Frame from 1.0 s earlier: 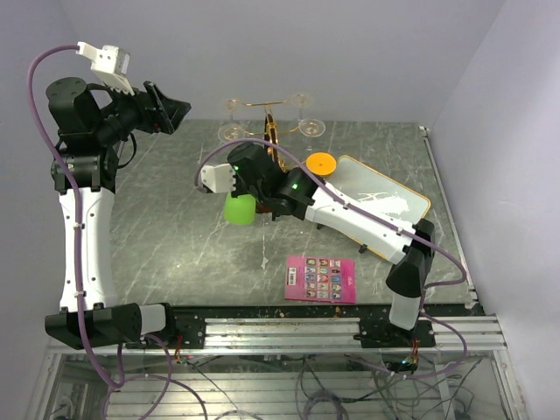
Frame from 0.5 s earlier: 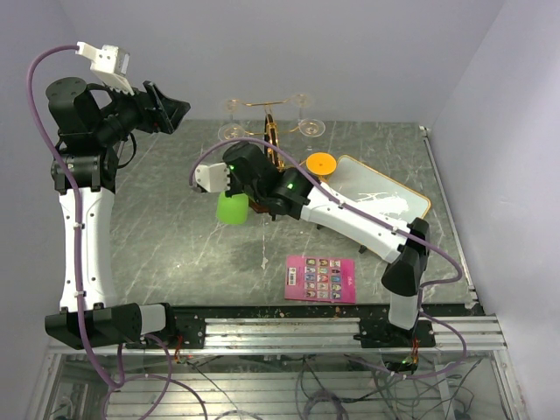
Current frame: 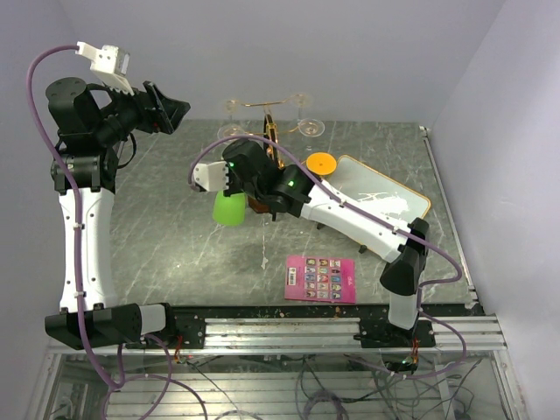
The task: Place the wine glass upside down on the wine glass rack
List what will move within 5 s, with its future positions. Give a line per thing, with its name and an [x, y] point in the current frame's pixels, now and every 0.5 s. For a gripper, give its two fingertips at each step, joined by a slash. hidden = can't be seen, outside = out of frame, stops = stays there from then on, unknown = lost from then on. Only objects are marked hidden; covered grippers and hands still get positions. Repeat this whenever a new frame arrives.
green wine glass: [231, 194] [231, 197] [231, 198] [230, 199] [233, 199] [237, 199] [239, 195] stops
robot's left gripper: [161, 98]/[188, 104] [161, 97]/[188, 104] [161, 98]/[188, 105] [162, 98]/[188, 105] [162, 101]/[189, 108] [161, 102]/[188, 108] [161, 102]/[188, 108] [156, 101]/[184, 108] [155, 102]/[188, 113] [150, 104]/[185, 116] [138, 108]/[175, 115]
robot's right gripper: [242, 165]/[242, 163] [241, 167]/[241, 166] [240, 167]/[240, 165] [235, 171]/[235, 170] [240, 171]/[239, 170] [245, 177]/[245, 174] [248, 183]/[248, 177] [255, 192]/[254, 174] [295, 138]/[305, 116] [381, 104]/[420, 94] [393, 100]/[433, 94]

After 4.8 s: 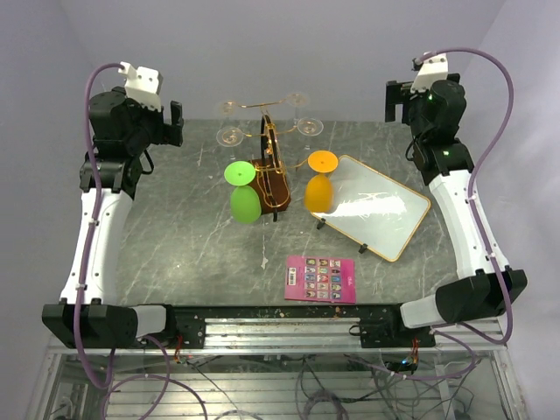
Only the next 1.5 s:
robot's left gripper: [147, 111]/[182, 119] [129, 116]/[167, 119] [134, 133]/[172, 140] [131, 143]/[169, 149]
robot's right gripper: [394, 97]/[435, 93] [394, 112]/[435, 104] [398, 139]/[440, 132] [406, 150]/[448, 146]

